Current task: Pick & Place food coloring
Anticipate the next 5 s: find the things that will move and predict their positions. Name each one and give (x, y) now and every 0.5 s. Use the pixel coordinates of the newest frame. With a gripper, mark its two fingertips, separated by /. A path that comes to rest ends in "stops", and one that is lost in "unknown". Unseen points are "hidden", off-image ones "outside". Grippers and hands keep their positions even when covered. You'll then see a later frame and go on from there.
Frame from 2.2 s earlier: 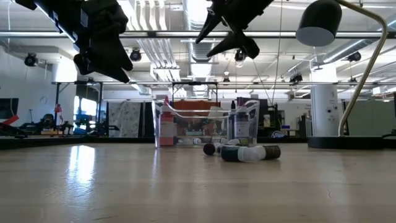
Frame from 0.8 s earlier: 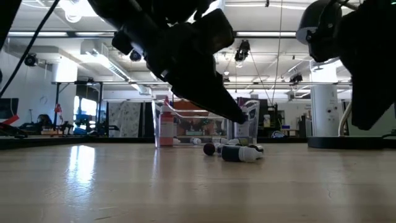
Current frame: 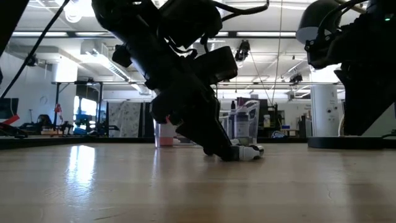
green food coloring bottle: (240, 153) (207, 63) (195, 128) (189, 141) stops
dark food coloring bottle: (256, 149) (262, 149) (264, 149) (265, 149) (265, 149) (265, 149) (258, 137) (212, 97) (205, 142) stops
robot's left gripper: (234, 159)/(234, 161) (212, 67)/(216, 67) (180, 70)/(189, 71) (199, 73)/(203, 68) (189, 84)/(194, 77) (188, 84)/(194, 77) (188, 85)/(194, 78) (178, 87)/(184, 82) (166, 91)/(172, 88) (180, 88)/(180, 87) (158, 107)/(158, 105)
robot's right gripper: (348, 134)/(355, 134) (340, 133)/(349, 133) (329, 132)/(340, 133) (305, 139)/(289, 131) (281, 136)/(262, 129) (283, 159)/(262, 152) (274, 154)/(269, 152) (212, 97)/(213, 97) (204, 113)/(206, 112) (268, 101)/(256, 102) (254, 147)/(240, 142)

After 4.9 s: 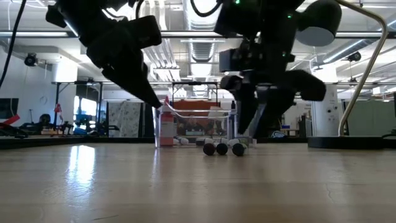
dark food coloring bottle: (239, 149) (230, 134) (221, 119) (208, 133) (193, 141) (193, 141) hidden hidden (193, 141) stops
dark red food coloring bottle: (209, 149) (209, 149) (209, 149) (209, 149) (209, 149) (208, 149) (204, 148) (206, 107) (207, 93) (207, 121) (208, 142)
robot's left gripper: (160, 105)/(159, 105) (157, 107)/(157, 106) (168, 102)/(169, 100) (180, 111)/(182, 109) (204, 121)/(210, 117) (209, 140)/(219, 139) (199, 149)/(208, 150) (204, 143)/(205, 143) (197, 84)/(200, 84) (190, 72)/(197, 70) (161, 94)/(164, 95)
robot's right gripper: (256, 139)/(243, 134) (249, 154)/(238, 150) (228, 111)/(227, 111) (214, 86)/(218, 87) (256, 87)/(252, 87) (272, 100)/(272, 98) (274, 101)/(276, 99) (274, 101)/(275, 99) (273, 100)/(274, 99) (265, 96)/(263, 95) (252, 126)/(238, 123)

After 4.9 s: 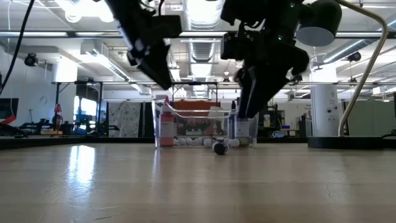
dark food coloring bottle: (222, 149) (222, 149) (222, 149) (229, 143) (198, 141) (189, 141) stops
robot's left gripper: (168, 87)/(172, 86) (150, 106)/(154, 106) (152, 106)/(156, 106) (152, 106)/(157, 105) (155, 104)/(158, 105) (165, 100)/(170, 98) (187, 93)/(198, 88) (212, 118)/(225, 111) (222, 130)/(233, 128) (214, 137)/(225, 134) (212, 142)/(222, 140)
robot's right gripper: (249, 115)/(243, 116) (237, 139)/(220, 132) (234, 153)/(219, 148) (240, 151)/(236, 149) (202, 82)/(204, 81) (232, 87)/(229, 88) (288, 103)/(299, 103) (297, 94)/(312, 96) (297, 89)/(311, 93) (302, 92)/(316, 94) (303, 94)/(317, 96)

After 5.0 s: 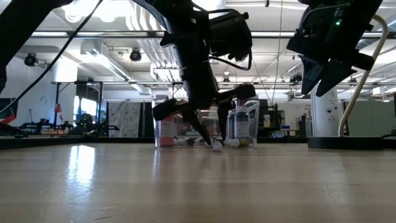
dark red food coloring bottle: (209, 142) (209, 142) (209, 142) (209, 142) (217, 142) (220, 142) stops
white-capped food coloring bottle: (217, 146) (214, 146) (212, 146) (205, 68) (202, 142) (199, 142) stops
robot's left gripper: (212, 142)/(222, 140) (210, 150)/(220, 148) (212, 148)/(216, 147) (204, 69)/(208, 68) (195, 53)/(205, 49) outside outside outside (112, 18)/(103, 2) (96, 88)/(88, 78) (100, 59)/(95, 48)
robot's right gripper: (303, 94)/(317, 96) (303, 94)/(316, 95) (303, 94)/(316, 95) (303, 94)/(316, 95) (302, 93)/(316, 95) (292, 74)/(302, 79) outside/(303, 20) outside/(324, 19) outside/(327, 5) (346, 41)/(326, 56) (320, 41)/(309, 55)

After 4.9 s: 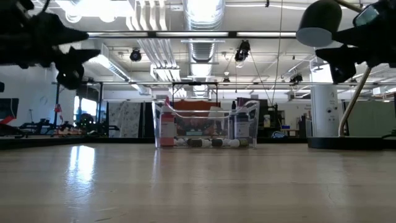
robot's left gripper: (97, 59)/(90, 48) (102, 62)/(98, 52) (102, 62)/(98, 52) (102, 62)/(98, 51) (102, 63)/(97, 52) (102, 64)/(97, 53) (102, 71)/(96, 66) stops
robot's right gripper: (332, 39)/(317, 54) (305, 53)/(302, 64) (305, 54)/(301, 65) (312, 56)/(304, 64) (315, 53)/(305, 60) stops

